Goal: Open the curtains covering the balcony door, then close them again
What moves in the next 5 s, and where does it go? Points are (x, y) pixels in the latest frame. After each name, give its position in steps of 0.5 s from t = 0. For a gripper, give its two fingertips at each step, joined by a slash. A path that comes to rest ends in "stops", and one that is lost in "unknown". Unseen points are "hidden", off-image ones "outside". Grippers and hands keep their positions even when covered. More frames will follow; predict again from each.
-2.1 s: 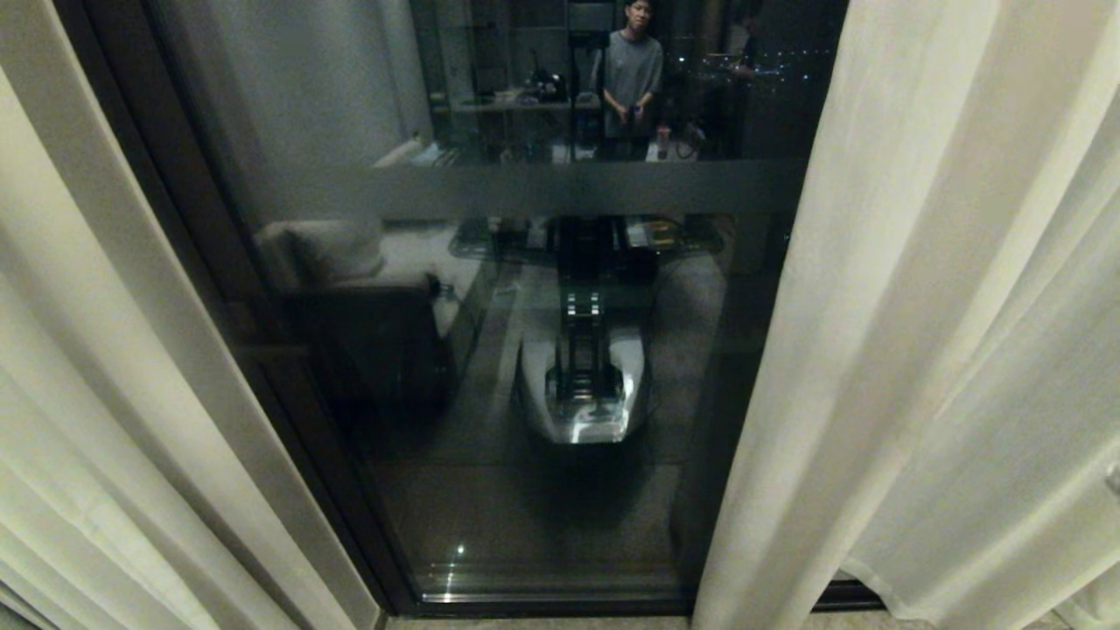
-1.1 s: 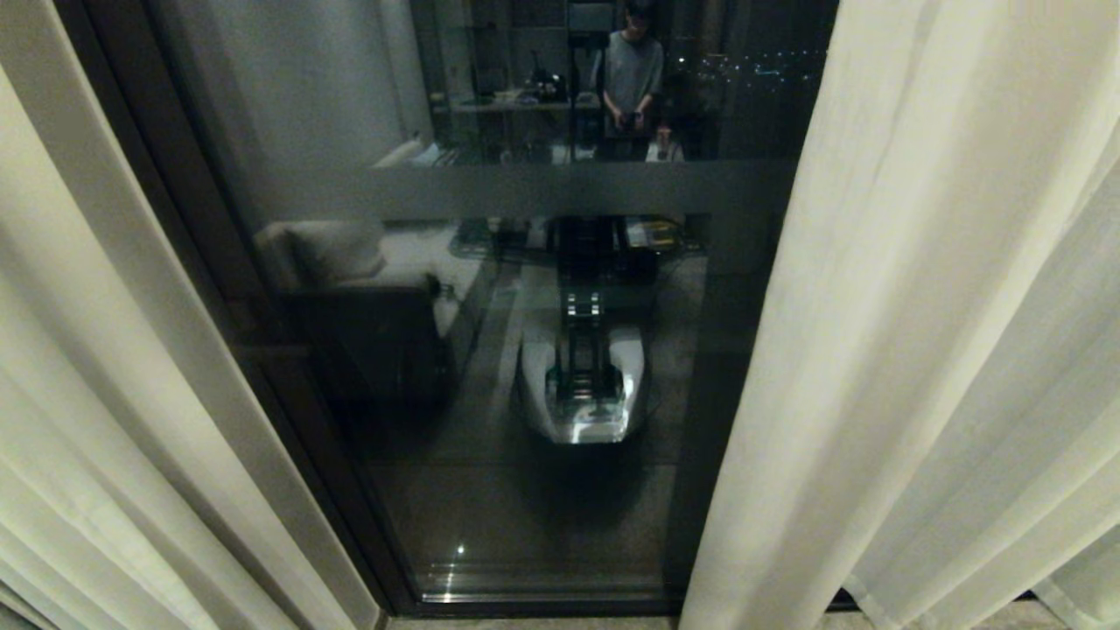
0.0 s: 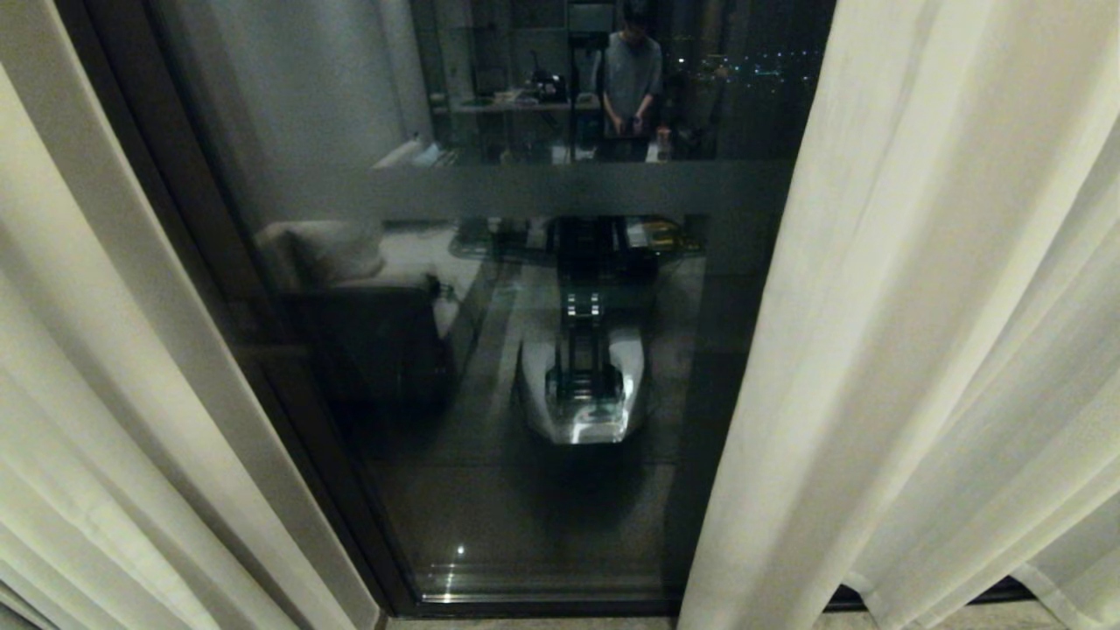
white sheer curtain: (126, 409) (126, 409) (126, 409) (126, 409) (126, 409) (126, 407) (131, 398) (136, 391) (139, 385) stops
white sheer curtain: (940, 326) (940, 326) (940, 326) (940, 326) (940, 326) (944, 327) (965, 347) (980, 365) (992, 380) (1004, 395) (1005, 396)

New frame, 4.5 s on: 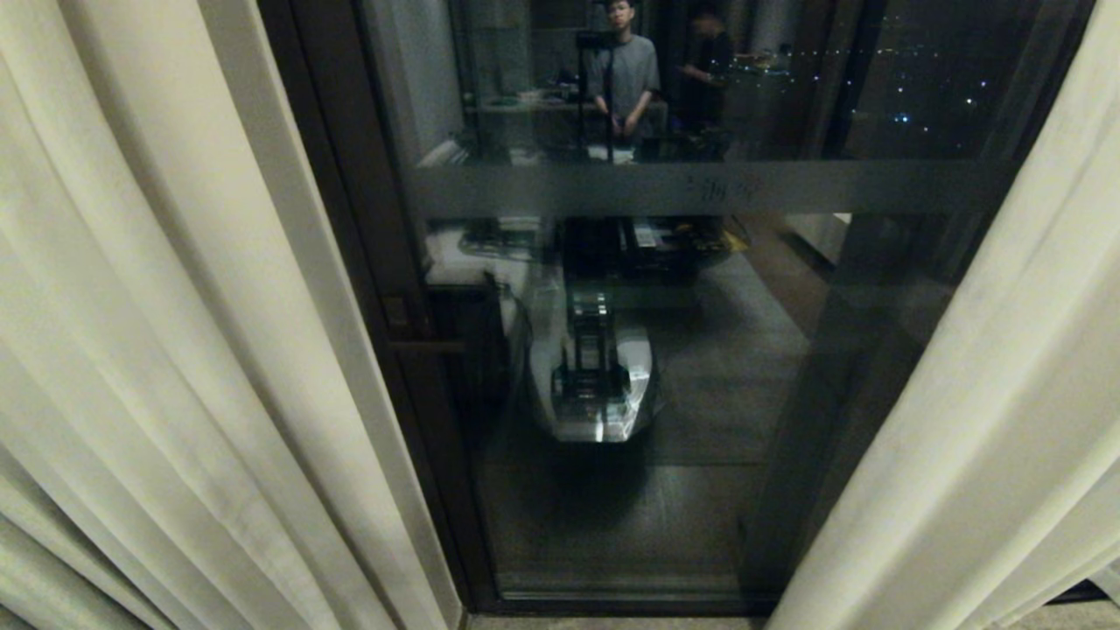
robot's left gripper: outside outside outside outside outside outside outside outside outside/(13, 122) outside/(57, 113) outside/(89, 130)

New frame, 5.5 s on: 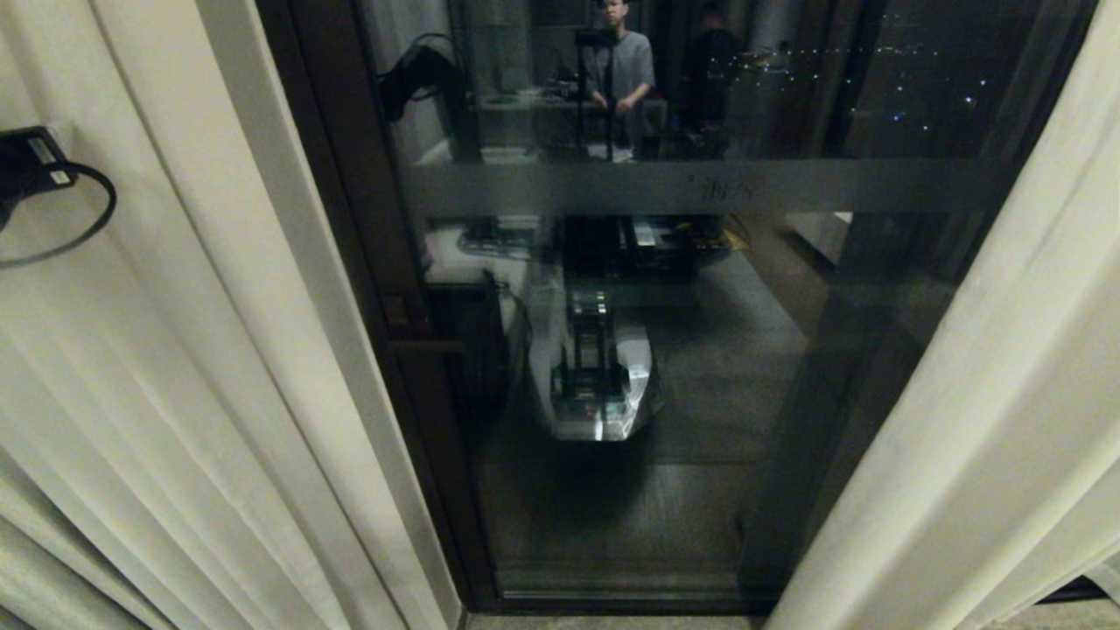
white sheer curtain: (143, 378) (144, 378) (145, 374) (148, 370) (156, 360) (175, 350) (187, 345) (186, 345) (179, 349) (181, 344) (193, 342)
white sheer curtain: (1005, 396) (1005, 396) (1005, 396) (1005, 396) (1005, 396) (1005, 396) (1005, 396) (1005, 396) (997, 384) (975, 358) (945, 332)
robot's left gripper: outside/(77, 136) (37, 146)/(42, 145) (39, 135)/(43, 134) (49, 126)/(54, 125) (105, 102)/(109, 101) (156, 92)/(160, 91) (170, 98)/(174, 97) (172, 99)/(176, 98) (215, 118)/(218, 117) (234, 116)/(238, 115) (249, 113)/(253, 113)

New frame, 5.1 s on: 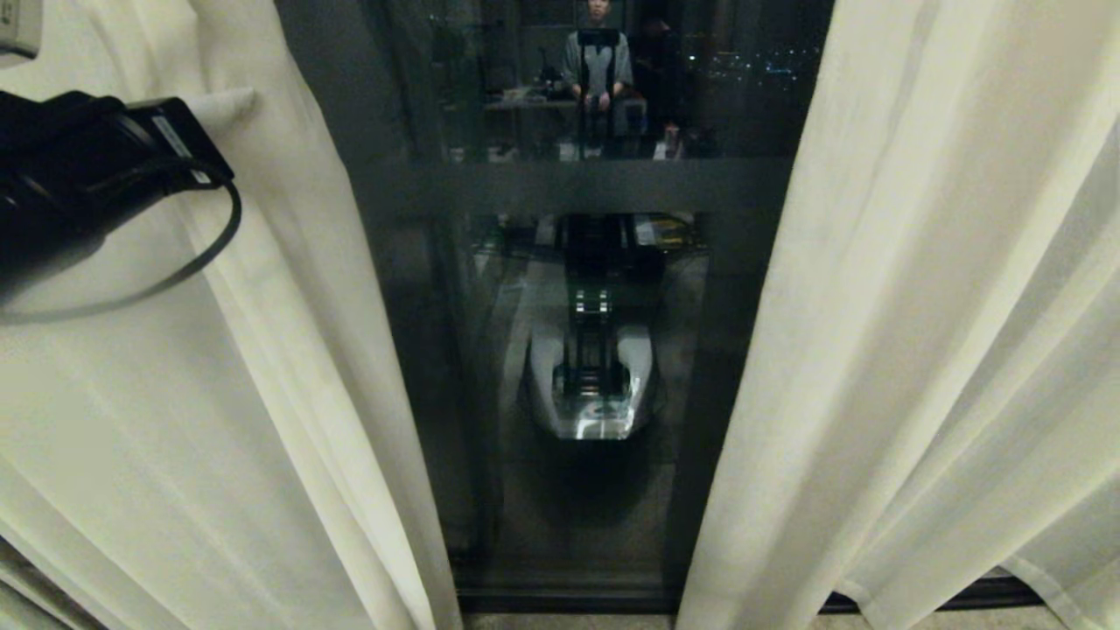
white sheer curtain: (936, 326) (900, 315) (863, 308) (828, 304) (791, 297) (771, 294) (758, 294) (755, 296) (761, 296) stops
robot's left gripper: (256, 114)/(260, 113) (272, 115)/(276, 115) (295, 115)/(298, 115) (299, 113)/(303, 112) (304, 112)/(307, 111) (303, 104)/(306, 103) (308, 104)/(311, 104) (317, 112)/(320, 112) (318, 120)/(321, 120) (324, 126)/(328, 126) (387, 121)/(390, 121)

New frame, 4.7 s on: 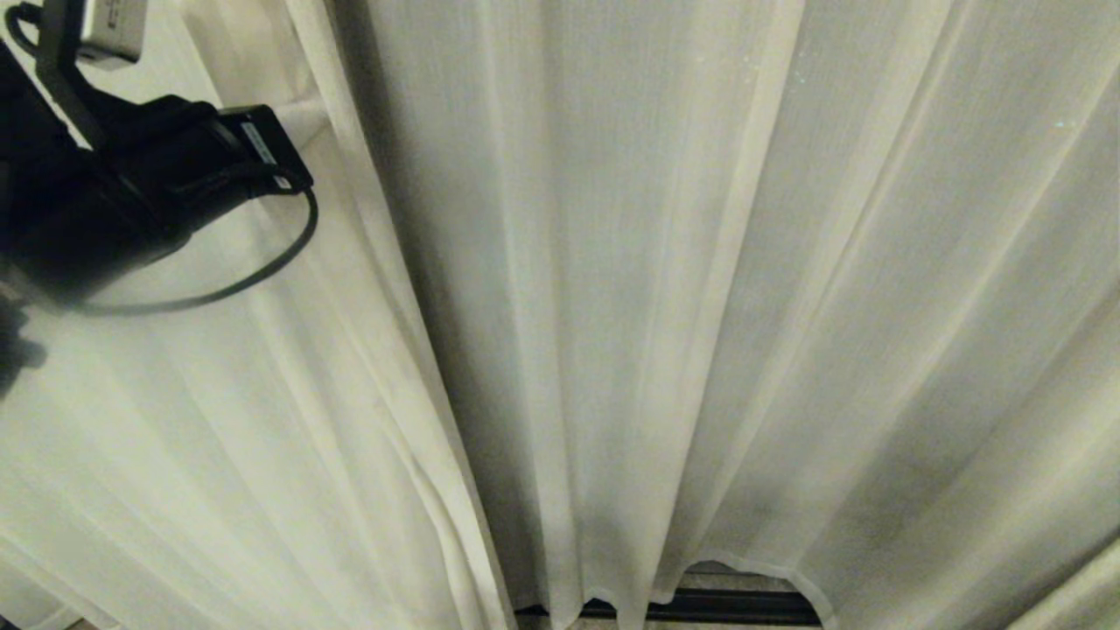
white sheer curtain: (215, 341) (215, 343) (214, 345) (208, 346) (192, 345) (176, 346) (170, 351) (180, 345) stops
white sheer curtain: (767, 296) (765, 295) (764, 294) (759, 295) (747, 296) (735, 297) stops
robot's left gripper: (338, 124)/(342, 124) (410, 119)/(413, 119) (387, 120)/(391, 119) (275, 113)/(279, 113) (253, 116)/(257, 115) (228, 119)/(279, 112) (168, 130)/(259, 117) (107, 165)/(221, 148) (78, 180)/(201, 161) (52, 222)/(182, 203) (39, 243)/(130, 229)

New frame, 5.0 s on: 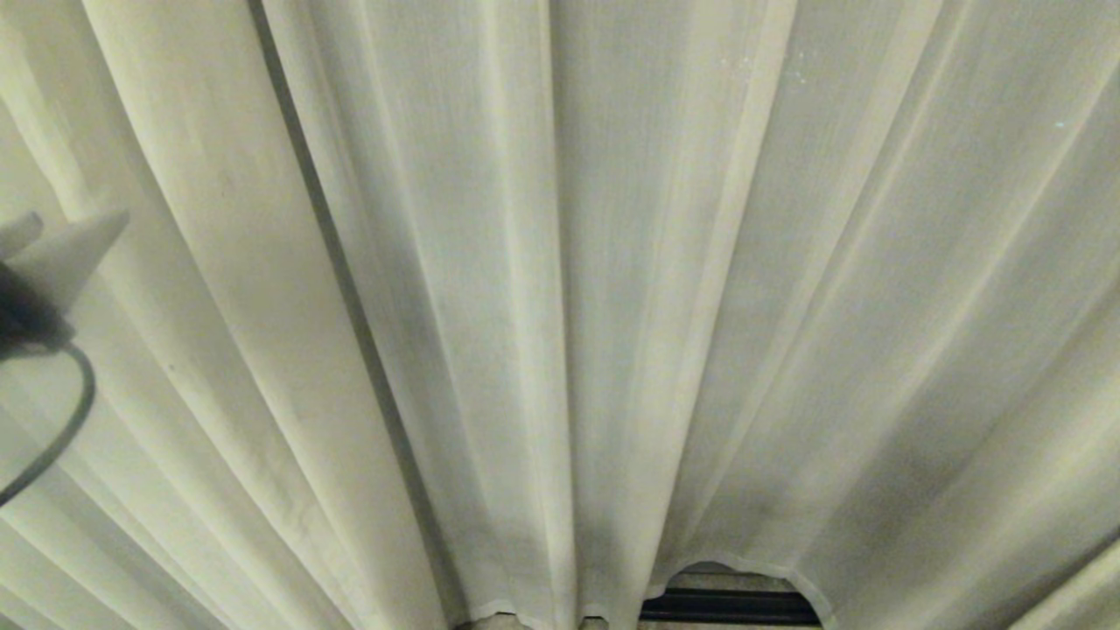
white sheer curtain: (182, 347) (183, 345) (184, 345) (184, 345) (184, 345) (184, 345) (184, 345) (180, 347) (170, 354) (157, 370) (138, 404)
white sheer curtain: (735, 297) (736, 297) (737, 297) (737, 297) (737, 297) (737, 297) (737, 297) (732, 297) (719, 295) (700, 293) (670, 290)
robot's left gripper: (39, 243)/(130, 229) (97, 283)/(101, 283) (104, 402)/(108, 402) (99, 536)/(103, 536) outside outside stops

